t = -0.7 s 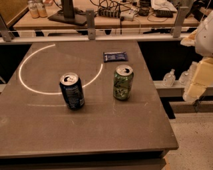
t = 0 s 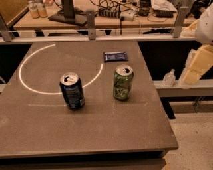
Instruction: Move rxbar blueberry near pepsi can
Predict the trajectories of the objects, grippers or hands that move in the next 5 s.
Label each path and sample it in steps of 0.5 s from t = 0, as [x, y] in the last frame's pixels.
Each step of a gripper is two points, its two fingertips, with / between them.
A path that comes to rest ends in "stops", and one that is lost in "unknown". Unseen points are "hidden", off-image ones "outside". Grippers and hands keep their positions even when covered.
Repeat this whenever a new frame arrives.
robot gripper: [182, 34]/[182, 86] [172, 31]/[171, 75] [161, 28]/[160, 64] [159, 31]/[157, 67] [151, 34]/[150, 66] [142, 37]/[140, 65] [134, 36]/[132, 63] [129, 38]/[127, 63] [126, 42]/[123, 65] [123, 46]/[120, 67] [119, 49]/[117, 66]

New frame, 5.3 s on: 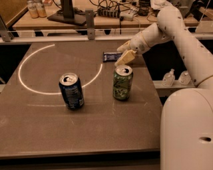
blue rxbar blueberry bar: [115, 57] [114, 57] [109, 57] [102, 59] [102, 63] [107, 69] [107, 75] [105, 78] [103, 80] [106, 85] [108, 87]
green soda can: [123, 83] [123, 83] [123, 83] [123, 83] [123, 83] [123, 83] [123, 83] [123, 84] [123, 84] [124, 85] [126, 88]
robot gripper: [118, 50]/[116, 65] [117, 52]/[116, 62] [111, 52]/[113, 61] [103, 51]/[108, 61] [102, 54]/[109, 64] [106, 60]/[115, 70] [106, 65]/[115, 75] [104, 69]/[113, 79] [102, 71]/[111, 81] [106, 76]/[114, 85] [108, 79]/[116, 89]

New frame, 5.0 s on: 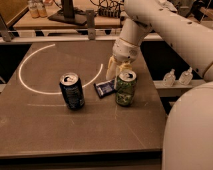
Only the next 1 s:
green soda can: [126, 88] [132, 96] [133, 97]
robot gripper: [108, 79]/[116, 89] [106, 61]/[125, 85] [111, 33]/[129, 71]

